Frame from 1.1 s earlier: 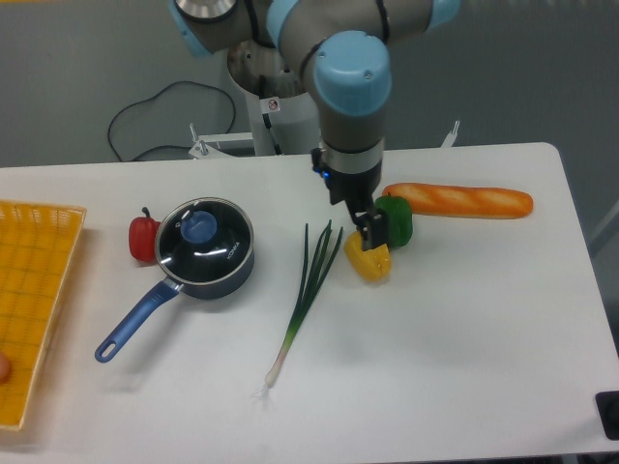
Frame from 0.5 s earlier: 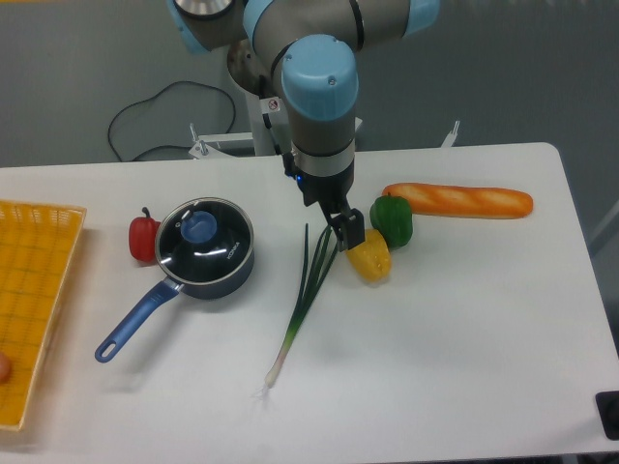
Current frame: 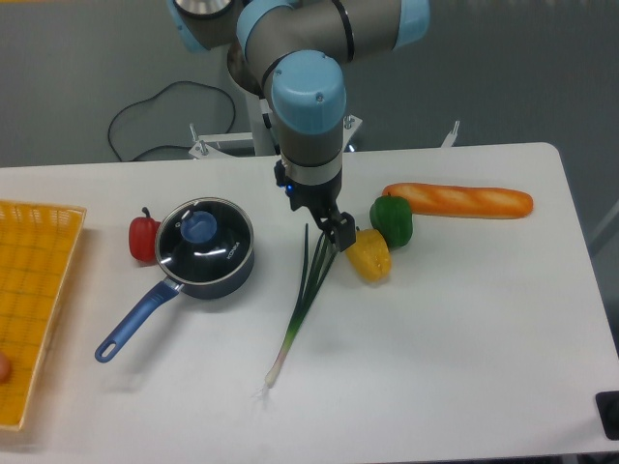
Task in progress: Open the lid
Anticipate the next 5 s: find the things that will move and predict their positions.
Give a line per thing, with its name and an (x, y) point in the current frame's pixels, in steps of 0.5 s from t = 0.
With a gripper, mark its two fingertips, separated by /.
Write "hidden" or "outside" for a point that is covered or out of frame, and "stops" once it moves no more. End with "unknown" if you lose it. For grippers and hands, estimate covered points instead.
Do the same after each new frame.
gripper: (334, 248)/(299, 209) (310, 249)/(276, 211) (278, 251)/(240, 217) (245, 245)/(208, 214) (226, 247)/(188, 217) (213, 247)/(176, 217) (215, 245)/(178, 215) (216, 244)/(180, 214) (217, 243)/(181, 213) (215, 242)/(183, 216) (214, 241)/(187, 219)

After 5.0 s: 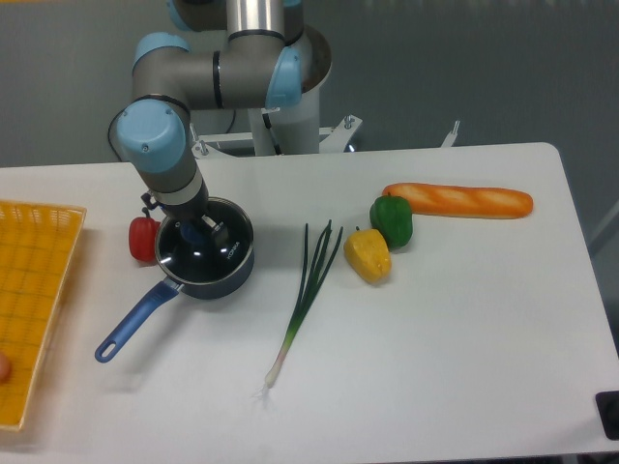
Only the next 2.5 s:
glass lid with blue knob: (204, 241) (204, 243) (206, 244) (211, 246) (224, 251) (237, 254)
gripper: (214, 241)/(187, 219) (212, 242)/(188, 222) (212, 242)/(192, 226) (217, 244)/(199, 230) (230, 247)/(212, 234) (252, 253)/(234, 240)

